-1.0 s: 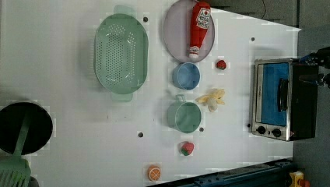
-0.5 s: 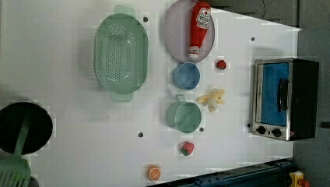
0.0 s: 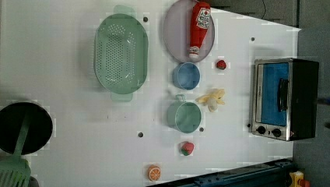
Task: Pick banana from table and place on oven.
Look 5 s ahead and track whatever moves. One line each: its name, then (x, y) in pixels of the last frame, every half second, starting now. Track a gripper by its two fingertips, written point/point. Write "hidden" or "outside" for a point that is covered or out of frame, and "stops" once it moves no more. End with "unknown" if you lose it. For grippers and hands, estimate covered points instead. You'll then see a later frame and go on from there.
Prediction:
peeled plush banana: (212, 99) (212, 99) (212, 99) (212, 99) (214, 99) (219, 89) (255, 86) (306, 71) (307, 82) (308, 93) (308, 97)
black robot gripper: (325, 99)/(328, 118) (247, 88)/(261, 106) (225, 87)/(237, 104) (211, 96)/(222, 110) (206, 101)/(215, 110) (213, 93)/(220, 100) (247, 90)/(256, 99) (296, 74)/(305, 85) (297, 84)/(307, 94) (299, 94)/(310, 103) (302, 97)/(313, 108)

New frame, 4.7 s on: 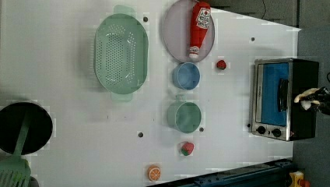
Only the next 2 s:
black robot gripper: (300, 99)/(311, 107) (303, 96)/(315, 109) (306, 93)/(319, 111) outside (293, 77)/(305, 94)

